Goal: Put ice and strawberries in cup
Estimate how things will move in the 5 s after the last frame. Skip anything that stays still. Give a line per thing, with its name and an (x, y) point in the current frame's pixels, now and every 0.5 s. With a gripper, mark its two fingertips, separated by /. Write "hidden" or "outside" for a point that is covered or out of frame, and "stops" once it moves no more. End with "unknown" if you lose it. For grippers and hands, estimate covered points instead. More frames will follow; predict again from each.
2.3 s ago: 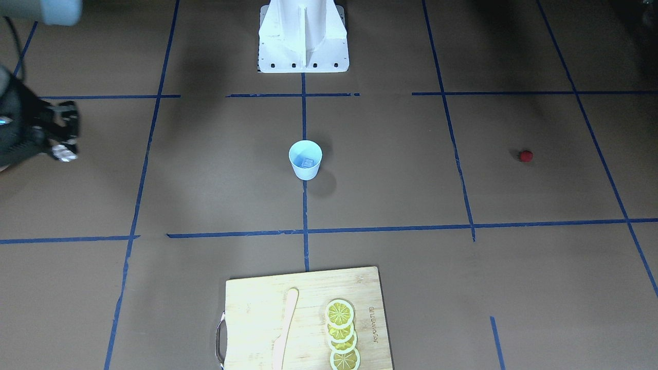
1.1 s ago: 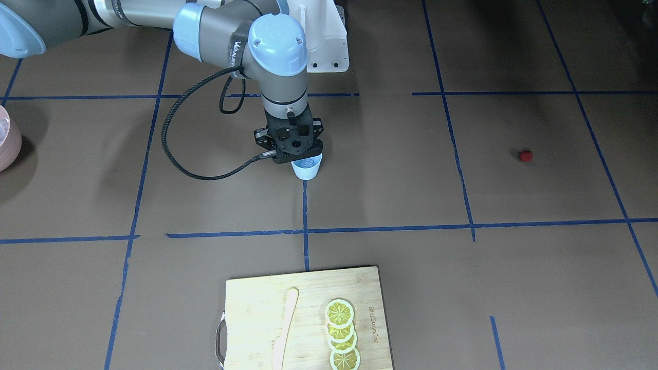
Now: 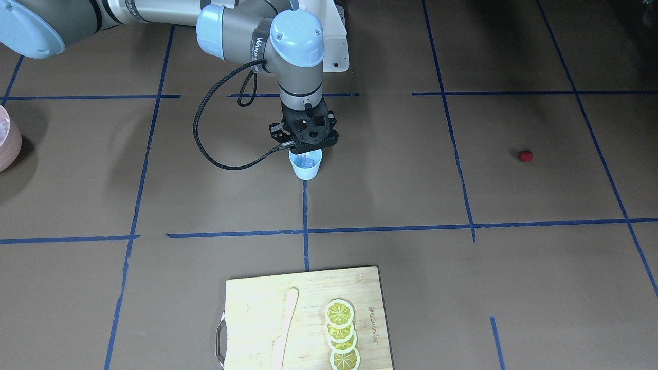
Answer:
robot's left gripper: outside outside outside/(657, 145) (642, 158)/(608, 158) (590, 153)/(558, 156) (553, 149)/(522, 152) (548, 151)/(517, 156) (546, 155)/(517, 161) (541, 159)/(514, 164) (540, 160)/(516, 164) (537, 161)/(520, 164)
robot's right gripper: (311, 149)/(299, 152) (322, 146)/(291, 153) (303, 151)/(262, 160) (217, 159)/(171, 169) (77, 181)/(23, 198) outside outside stops

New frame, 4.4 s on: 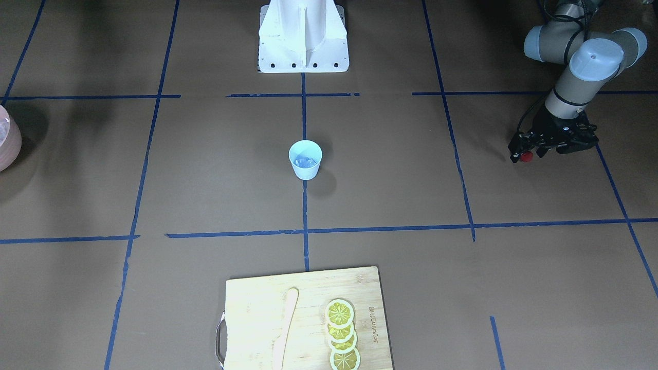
red strawberry: (525, 156) (521, 150) (517, 144) (513, 138) (461, 136) (408, 135) (363, 137) (323, 140) hidden hidden hidden
robot's left gripper: (540, 160)/(515, 164) (538, 160)/(518, 164) (530, 155)/(520, 157) (519, 143)/(508, 146) (463, 137)/(451, 140) (406, 140)/(393, 143) (370, 141)/(357, 144) (334, 144)/(321, 147) (322, 151)/(310, 154) (319, 152)/(307, 155) (319, 151)/(302, 154)

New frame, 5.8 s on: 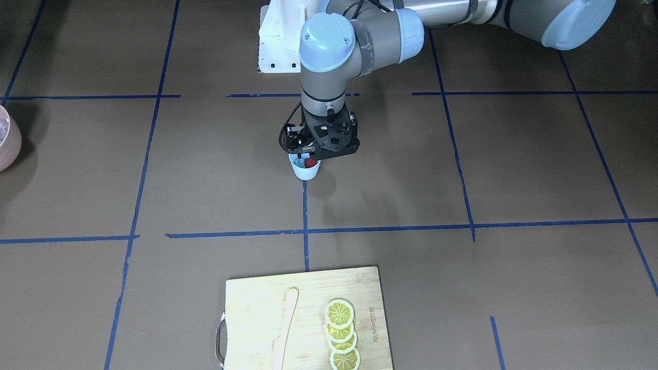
robot's left gripper: (339, 150)/(302, 157) (398, 150)/(357, 155) (496, 157)/(451, 157) (595, 167)/(548, 163) outside/(642, 166) outside outside outside outside stops

